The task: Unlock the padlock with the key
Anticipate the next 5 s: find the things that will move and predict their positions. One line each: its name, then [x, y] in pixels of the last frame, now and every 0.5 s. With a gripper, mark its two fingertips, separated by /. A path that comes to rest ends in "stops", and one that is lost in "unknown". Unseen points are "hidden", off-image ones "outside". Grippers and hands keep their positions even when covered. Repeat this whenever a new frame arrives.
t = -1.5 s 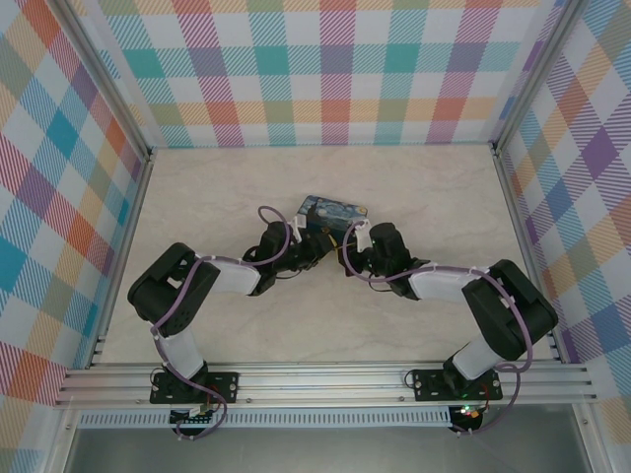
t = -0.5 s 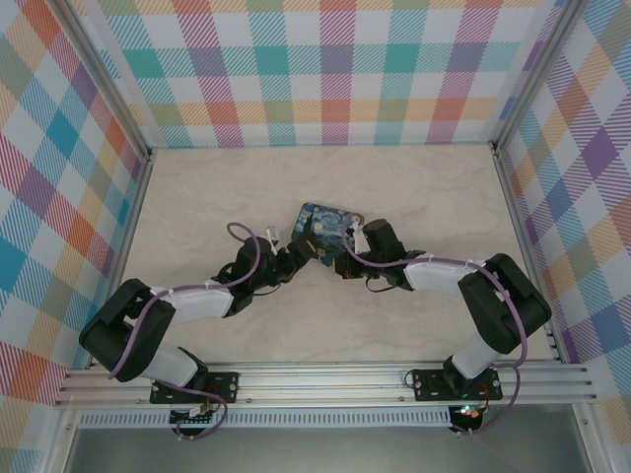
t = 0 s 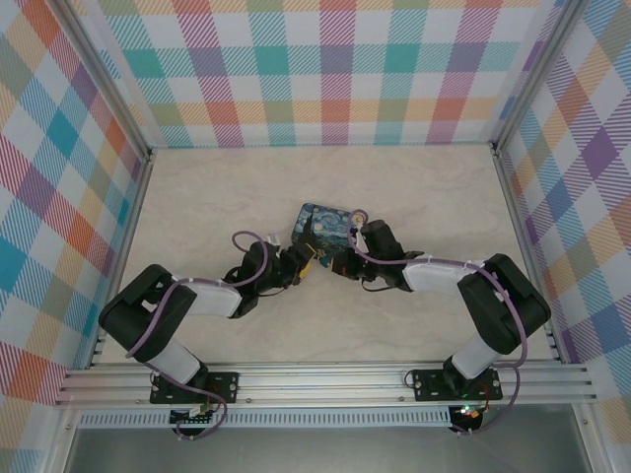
robot's left gripper: [310, 263]/[315, 252] [318, 268]/[322, 259] [326, 263]/[327, 256] [326, 261]/[327, 257] [324, 260]/[325, 257] [323, 260]/[324, 258] [324, 257]/[324, 254] stops
robot's right gripper: [331, 267]/[332, 267] [330, 267]/[330, 267] [329, 267]/[329, 267] [329, 267]/[329, 267] [328, 261]/[338, 264] [340, 251]/[367, 233] [346, 248]/[372, 219] [340, 271]/[352, 234] [332, 273]/[338, 248] [329, 266]/[332, 257] [328, 262]/[329, 257]

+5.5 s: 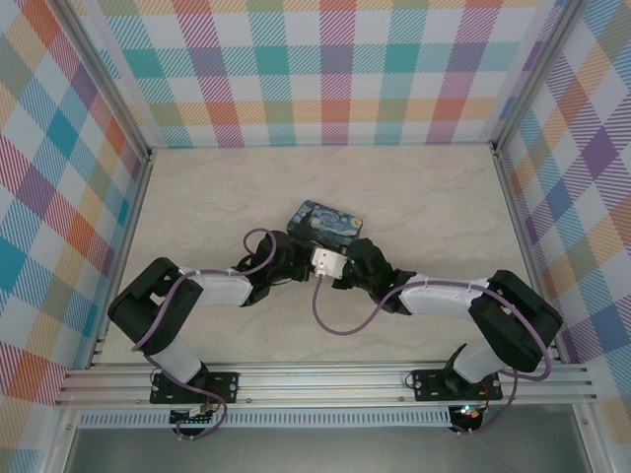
robot's left gripper: [321, 253]/[322, 250] [321, 252]/[322, 249] [322, 254]/[322, 251] [318, 261]/[319, 258] [319, 265]/[320, 262] [321, 265]/[321, 262] [320, 265]/[321, 262] [320, 265]/[320, 263] [302, 279]/[309, 259] [248, 257]/[260, 230] [265, 228]/[288, 211]
robot's right gripper: [326, 257]/[326, 256] [326, 256]/[327, 255] [327, 260]/[328, 260] [335, 254]/[352, 245] [336, 260]/[352, 251] [325, 284]/[335, 267] [324, 274]/[330, 262] [324, 269]/[325, 269] stops

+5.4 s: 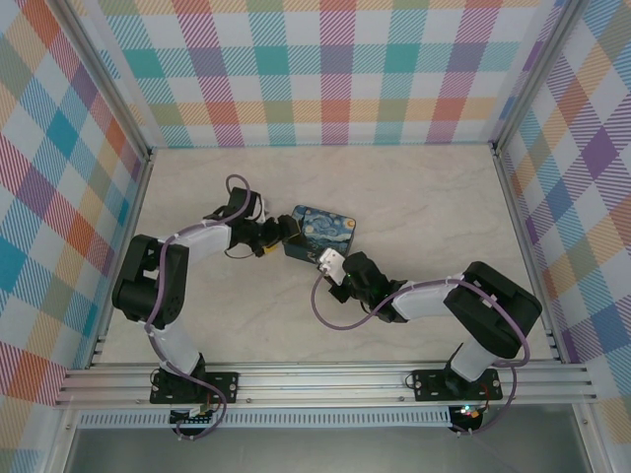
small blue padlock: [319, 263] [328, 261] [334, 264] [338, 267] [341, 268] [340, 269] [337, 271] [335, 272] stops
small silver key: hidden [337, 267] [341, 271] [345, 275] [347, 276] [345, 277] [340, 280] [335, 282] [330, 282] stops
robot's left gripper: [277, 246]/[298, 233] [286, 249]/[300, 238] [290, 261]/[303, 249] [295, 271]/[306, 257] [274, 272]/[295, 251] [258, 250]/[283, 232] [269, 251]/[292, 234] [277, 248]/[296, 232] stops
robot's right gripper: [328, 270]/[329, 270] [335, 267]/[335, 267] [343, 273]/[343, 273] [349, 274]/[350, 274] [350, 277]/[350, 277] [349, 276]/[357, 276] [343, 271]/[352, 271] [337, 268]/[344, 268] [332, 268]/[337, 269] [332, 267]/[336, 267] [334, 262]/[334, 262]

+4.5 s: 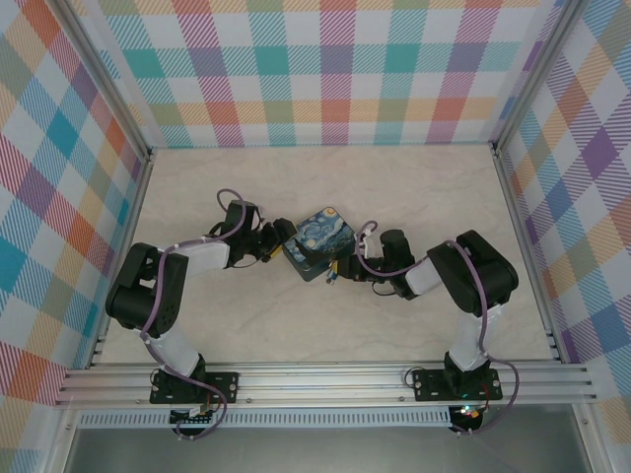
blue Starry Night tin box: [318, 243] [318, 241] [319, 241] [319, 241] [314, 236] [311, 229] stops
small blue padlock: [332, 272] [332, 270] [336, 265] [341, 262] [356, 271] [366, 298] [359, 300] stops
small silver key: [329, 281] [328, 278] [332, 273] [337, 270] [354, 281] [365, 308] [357, 312] stops
robot's left gripper: [282, 248]/[296, 234] [282, 247]/[295, 234] [282, 247]/[295, 234] [281, 246]/[295, 233] [275, 238]/[289, 225] [267, 223]/[289, 207] [239, 222]/[264, 206] [226, 235]/[252, 219] [221, 235]/[248, 218] [196, 239]/[227, 224] [182, 252]/[217, 243]
robot's right gripper: [332, 267]/[336, 267] [334, 262]/[334, 262] [340, 257]/[341, 257] [344, 252]/[345, 252] [359, 263]/[360, 263] [367, 291]/[367, 291] [359, 295]/[360, 295] [354, 292]/[358, 293] [365, 265]/[381, 266] [406, 244]/[441, 244] [417, 246]/[451, 247]

